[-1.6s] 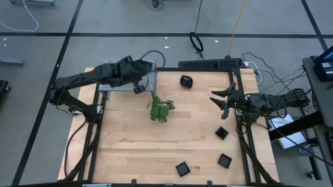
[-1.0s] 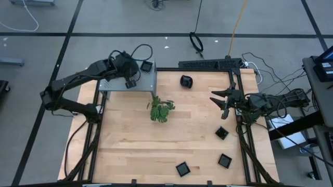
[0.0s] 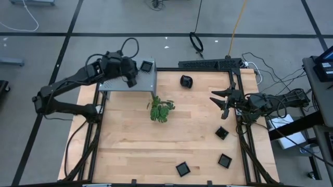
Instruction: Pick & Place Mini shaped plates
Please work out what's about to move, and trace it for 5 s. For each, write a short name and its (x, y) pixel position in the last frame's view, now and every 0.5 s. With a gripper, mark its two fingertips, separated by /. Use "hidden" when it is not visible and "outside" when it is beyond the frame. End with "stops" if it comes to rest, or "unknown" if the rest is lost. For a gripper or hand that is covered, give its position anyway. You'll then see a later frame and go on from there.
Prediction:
robot's left gripper: (137, 62)/(140, 70) (146, 61)/(150, 69) (149, 65)/(153, 73) (151, 66)/(155, 74) (152, 68)/(155, 76) stops
robot's right gripper: (211, 97)/(212, 92) (211, 97)/(212, 92) (211, 97)/(212, 92) (211, 97)/(212, 92) (209, 97)/(210, 93) (203, 89)/(205, 86) (195, 84)/(197, 82) (195, 88)/(197, 85) (184, 87)/(185, 83) (182, 89)/(183, 85) (183, 88)/(184, 86)

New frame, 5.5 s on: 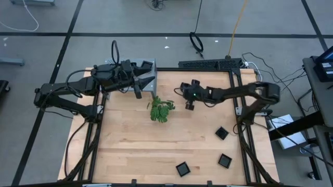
black rounded mini dish: (186, 88) (181, 113) (174, 133) (172, 137) stops
robot's left gripper: (152, 69)/(155, 77) (152, 69)/(155, 76) (154, 74)/(156, 80) (155, 90)/(155, 97) (155, 99)/(154, 107) (158, 108)/(157, 117) (168, 122)/(167, 131) (170, 137)/(168, 146) (169, 139)/(166, 148) stops
robot's right gripper: (183, 93)/(183, 93) (184, 118)/(184, 118) (177, 137)/(177, 137) (174, 141)/(174, 141) (170, 141)/(170, 138) (177, 137)/(176, 132) (200, 118)/(200, 113) (209, 110)/(210, 106) (207, 112)/(207, 108) stops

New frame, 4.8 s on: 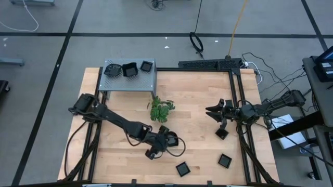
black rounded mini dish: (171, 139) (171, 139) (174, 138) (185, 130) (186, 106) hidden hidden hidden hidden hidden hidden
robot's left gripper: (168, 143)/(164, 150) (169, 139)/(166, 146) (169, 142)/(169, 143) (184, 143)/(184, 143) (185, 114)/(185, 114) (165, 86)/(165, 86) (134, 71)/(134, 71) (115, 72)/(115, 73) (114, 72)/(115, 72) (115, 71)/(116, 73) (116, 60)/(119, 67)

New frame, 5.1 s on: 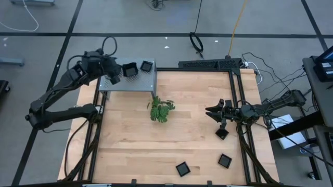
robot's left gripper: (118, 58)/(122, 65) (145, 72)/(147, 80) (171, 96)/(173, 105) (173, 97)/(175, 106) (172, 99)/(175, 108) (172, 99)/(175, 108) (172, 99)/(175, 108) (169, 102)/(171, 112) (162, 105)/(163, 116) (163, 109)/(164, 120) (163, 110)/(164, 120)
robot's right gripper: (206, 113)/(206, 110) (206, 113)/(206, 110) (206, 113)/(206, 110) (206, 113)/(206, 110) (210, 109)/(209, 106) (216, 102)/(214, 99) (203, 104)/(205, 100) (188, 138)/(187, 134) (183, 160)/(181, 156) (179, 167)/(177, 162) (181, 168)/(180, 165)

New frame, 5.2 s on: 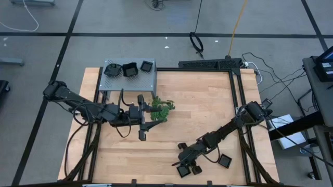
black square mini plate: (184, 170) (172, 160) (160, 134) (162, 135) (163, 136) stops
black square mini plate: (222, 133) (222, 133) (222, 133) (222, 133) (222, 133) (222, 133) (222, 133) (222, 133) hidden hidden (188, 136)
robot's left gripper: (163, 111)/(164, 121) (162, 113)/(163, 124) (162, 113)/(163, 123) (162, 112)/(163, 122) (163, 110)/(163, 121) (163, 110)/(163, 121) (163, 110)/(163, 121) (163, 105)/(165, 115) stops
robot's right gripper: (181, 167)/(181, 167) (171, 156)/(171, 156) (160, 129)/(160, 129) (163, 131)/(163, 131) (164, 133)/(164, 133) (164, 132)/(165, 127) (204, 132)/(206, 128) (214, 136)/(218, 133) (216, 136)/(220, 134) (216, 136)/(216, 136) (188, 139)/(188, 139)

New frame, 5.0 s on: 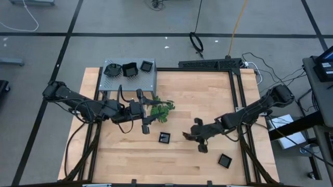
black square mini plate: (188, 136) (183, 132) (178, 128) stops
black square mini plate: (225, 161) (225, 161) (225, 161) (225, 161) (225, 161) (223, 162) (217, 164) (195, 155) (179, 150) (174, 151) (173, 151)
robot's left gripper: (163, 102)/(165, 112) (163, 102)/(165, 112) (163, 103)/(165, 113) (163, 103)/(165, 113) (164, 103)/(165, 112) (164, 103)/(165, 112) (164, 102)/(165, 112) (164, 103)/(165, 113) (163, 107)/(164, 117) (162, 112)/(163, 122) (162, 112)/(163, 122)
robot's right gripper: (188, 139)/(188, 139) (179, 135)/(179, 135) (176, 133)/(175, 130) (190, 147)/(189, 143) (220, 159)/(218, 155) (222, 157)/(219, 154) (219, 158)/(219, 158) (197, 150)/(197, 150) (178, 146)/(178, 146) (175, 147)/(174, 146) (179, 144)/(178, 139)

